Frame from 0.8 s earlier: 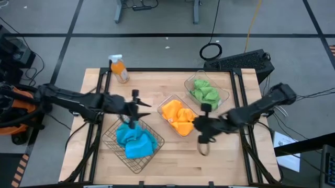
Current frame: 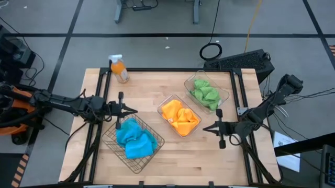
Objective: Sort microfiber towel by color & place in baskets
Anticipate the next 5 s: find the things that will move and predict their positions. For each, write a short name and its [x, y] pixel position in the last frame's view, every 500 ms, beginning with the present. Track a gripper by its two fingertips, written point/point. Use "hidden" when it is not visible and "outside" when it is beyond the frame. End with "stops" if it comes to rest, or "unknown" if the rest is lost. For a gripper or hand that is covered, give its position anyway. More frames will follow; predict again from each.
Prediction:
robot's right gripper: [203, 130]/[203, 130] [205, 131]/[205, 131] [206, 131]/[206, 131] [206, 130]/[206, 130] [208, 126]/[208, 126] [209, 122]/[209, 122] [208, 120]/[208, 120] [210, 117]/[210, 117] [211, 116]/[211, 116] [210, 114]/[210, 114] [210, 114]/[210, 114]

